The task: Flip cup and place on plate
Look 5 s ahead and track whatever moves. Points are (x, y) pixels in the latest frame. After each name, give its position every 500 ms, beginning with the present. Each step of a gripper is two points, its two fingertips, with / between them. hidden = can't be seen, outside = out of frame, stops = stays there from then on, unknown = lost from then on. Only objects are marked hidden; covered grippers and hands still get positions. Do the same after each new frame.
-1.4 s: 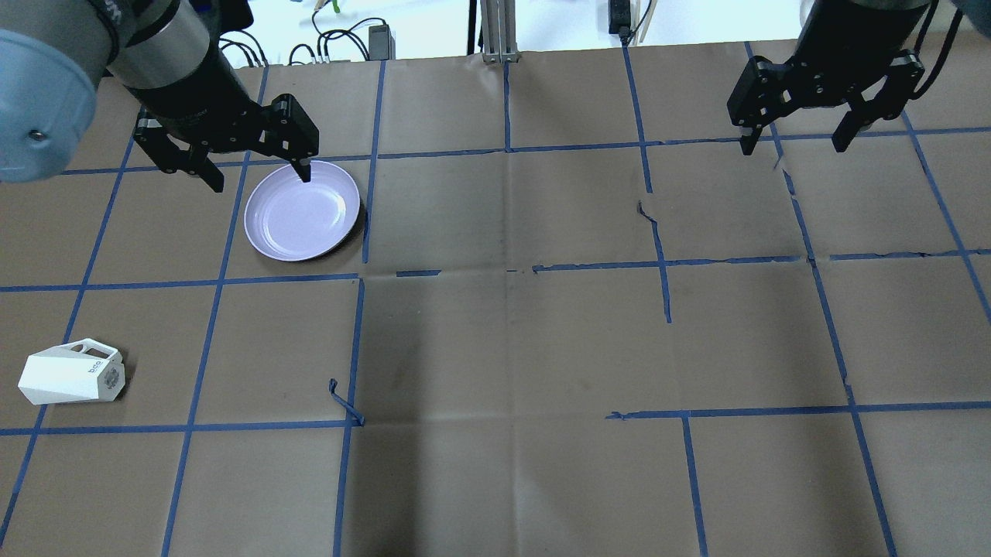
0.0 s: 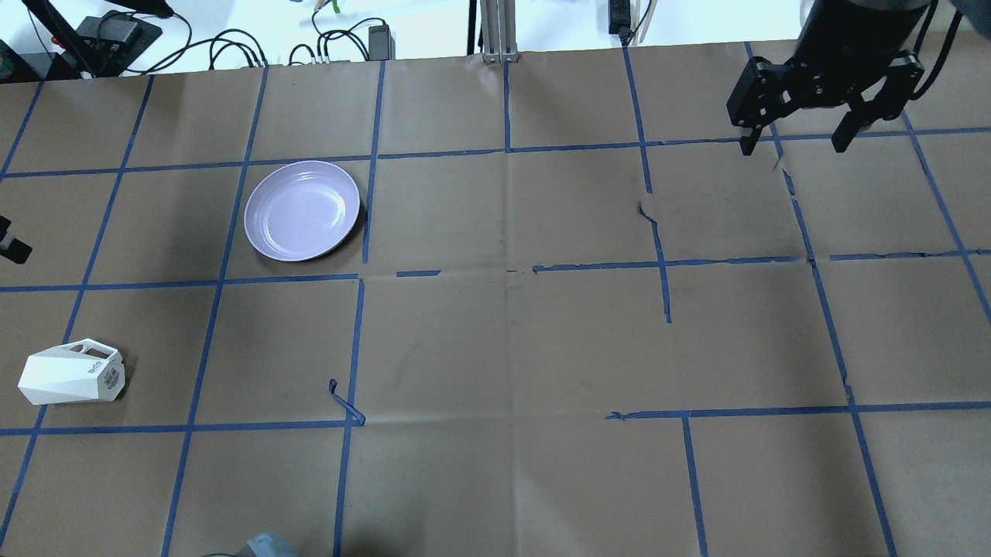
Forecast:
white faceted cup: (73, 373) (73, 373) (73, 373) (73, 372) (74, 365) (58, 305) (132, 257) (209, 210) (257, 206) (288, 213) (296, 217)
left gripper: (26, 257)/(6, 224) (33, 296)/(15, 280) (40, 334)/(25, 335) (53, 359)/(40, 366) (54, 354)/(41, 362) (47, 291)/(31, 302) (135, 244)/(121, 250) (227, 197)/(213, 200) (277, 194)/(264, 196) (305, 202)/(292, 202) (308, 204)/(302, 197)

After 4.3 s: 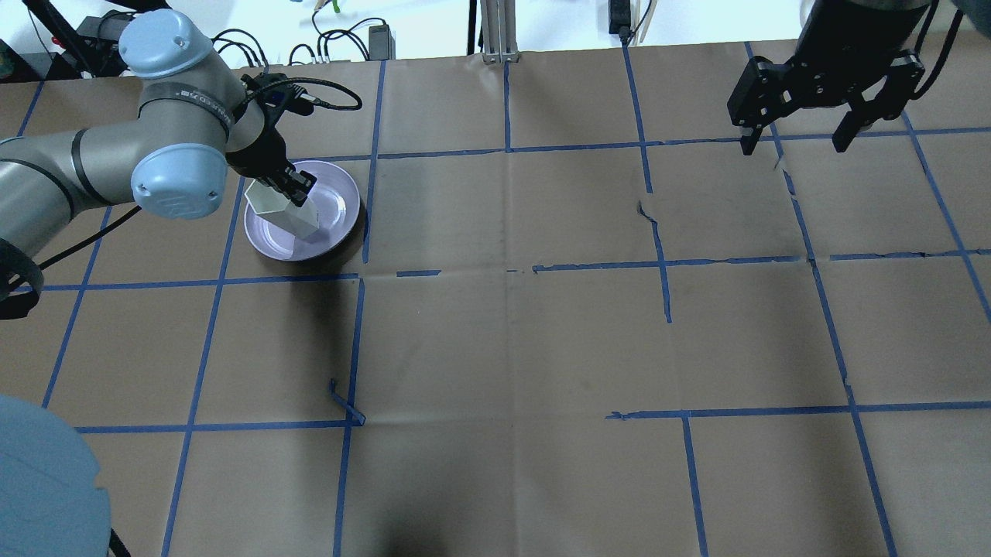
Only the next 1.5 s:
left gripper: (302, 198)/(290, 200) (309, 208)/(297, 205) (304, 194)/(311, 179) (223, 161)/(287, 153)

